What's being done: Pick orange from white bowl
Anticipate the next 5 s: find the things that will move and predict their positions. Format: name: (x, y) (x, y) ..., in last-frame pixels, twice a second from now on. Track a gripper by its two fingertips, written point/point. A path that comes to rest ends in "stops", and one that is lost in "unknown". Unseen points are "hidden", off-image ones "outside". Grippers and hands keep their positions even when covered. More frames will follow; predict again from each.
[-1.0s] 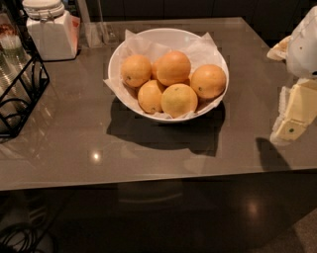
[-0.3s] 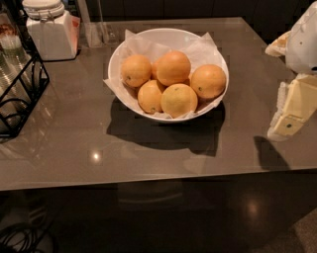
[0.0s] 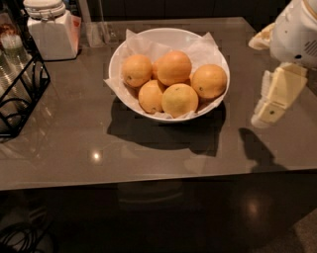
robot gripper with cream fingers: (258, 124)/(250, 44) (244, 115)/(236, 40) (232, 109)/(226, 38) (220, 105)/(216, 40) (211, 101)/(209, 47) (206, 98)/(206, 52) (206, 99)/(206, 53) (205, 100)/(205, 53) (205, 103)/(207, 58) (201, 105)/(204, 65) (198, 103)/(203, 67)

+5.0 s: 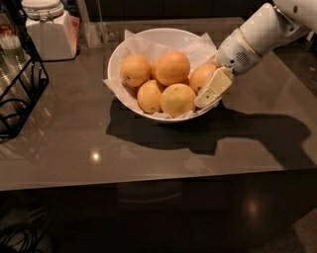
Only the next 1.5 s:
robot gripper with cream fingers: (198, 103)/(203, 67) (199, 101)/(203, 67) (199, 97)/(204, 68) (203, 97)/(207, 64)

